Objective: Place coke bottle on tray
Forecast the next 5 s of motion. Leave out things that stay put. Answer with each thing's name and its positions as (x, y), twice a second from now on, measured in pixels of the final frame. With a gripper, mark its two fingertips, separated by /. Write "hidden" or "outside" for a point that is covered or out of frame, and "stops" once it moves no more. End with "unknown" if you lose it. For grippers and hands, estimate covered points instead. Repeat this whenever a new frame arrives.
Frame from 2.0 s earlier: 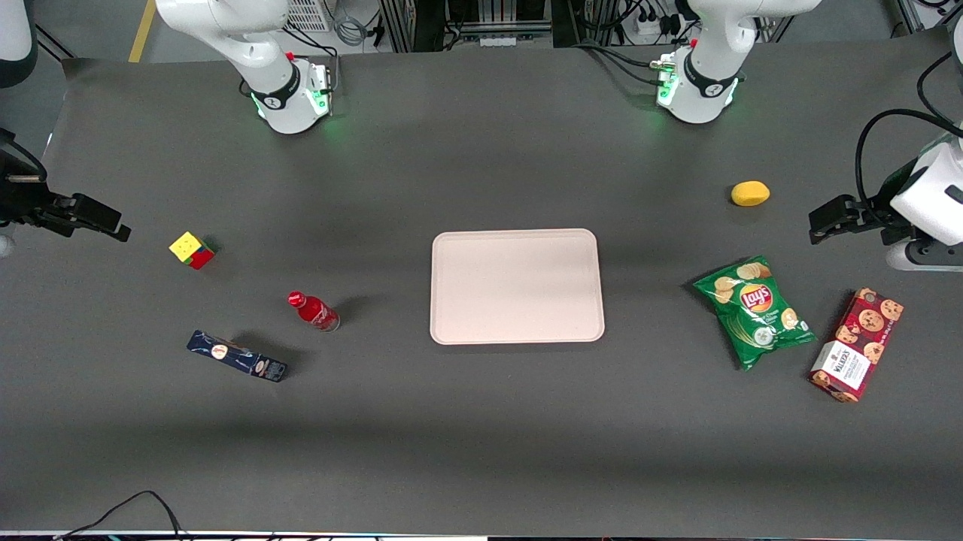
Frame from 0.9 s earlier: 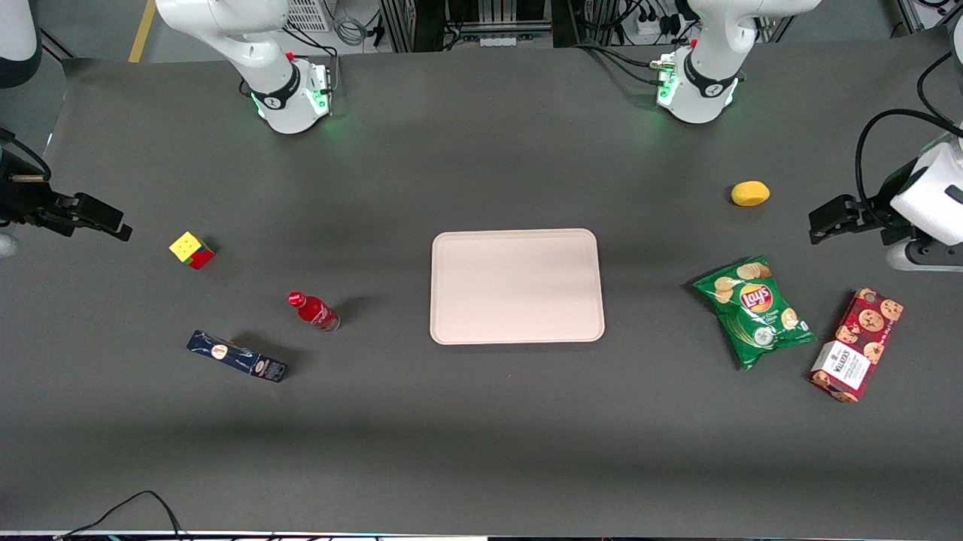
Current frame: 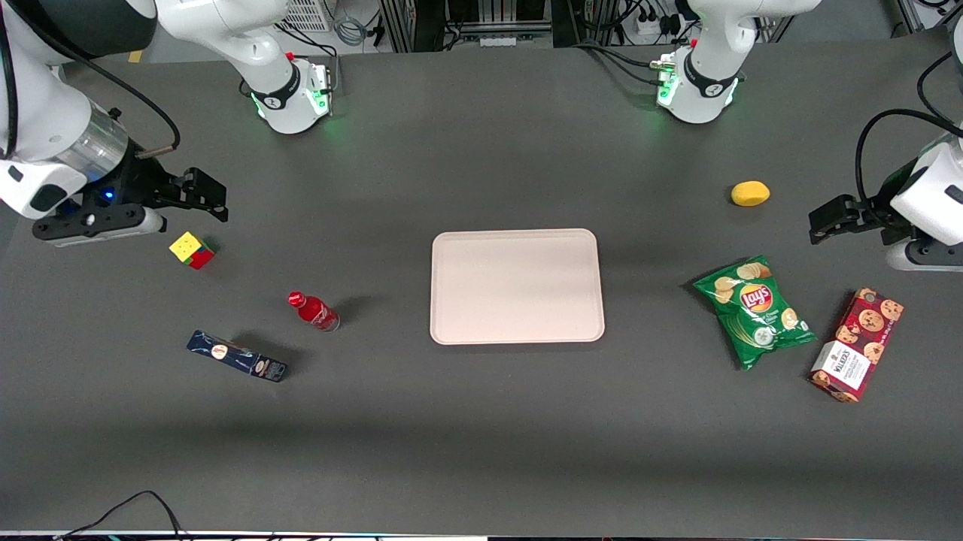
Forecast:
red coke bottle: (315, 311) (315, 311) (315, 311) (315, 311) (315, 311) (315, 311) (315, 311) (315, 311) (303, 306) (278, 297) (279, 269)
gripper: (169, 227)/(225, 218) (221, 268)/(270, 261) (251, 282)/(297, 274) (262, 302)/(307, 294) (271, 305)/(314, 298) (273, 301)/(316, 294) (283, 299)/(316, 293) (296, 298)/(309, 295) (295, 299)/(308, 297) (252, 277)/(269, 274) (242, 240)/(260, 236)

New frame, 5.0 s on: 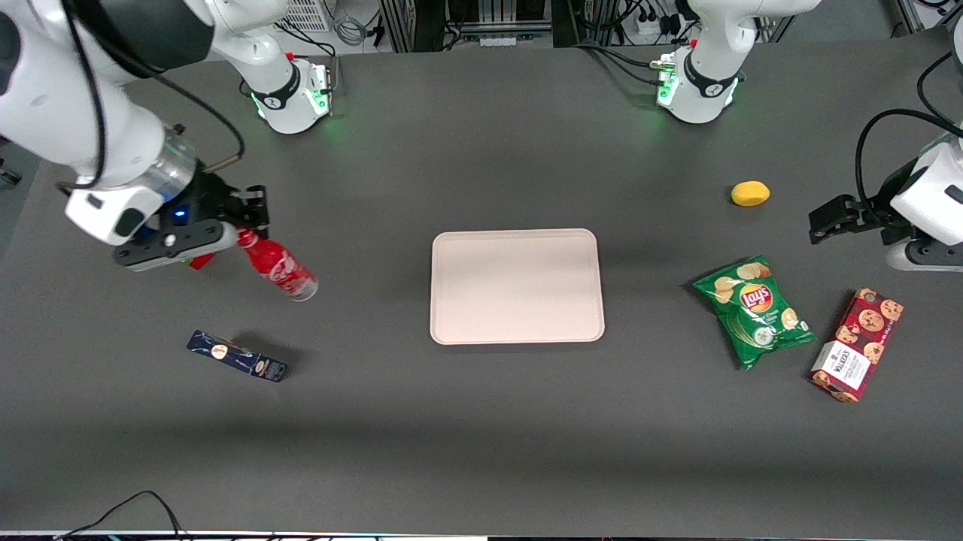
red coke bottle: (280, 267) (376, 257) (415, 269) (434, 279) (439, 285) (443, 291) stops
gripper: (246, 239)/(264, 234) (354, 221)/(371, 217) (394, 253)/(410, 250) (424, 263)/(438, 259) (430, 274)/(444, 271) (430, 277)/(448, 272) (416, 279)/(461, 269) (399, 264)/(447, 253) (334, 257)/(389, 244) (188, 239)/(247, 232) (132, 228)/(187, 230)

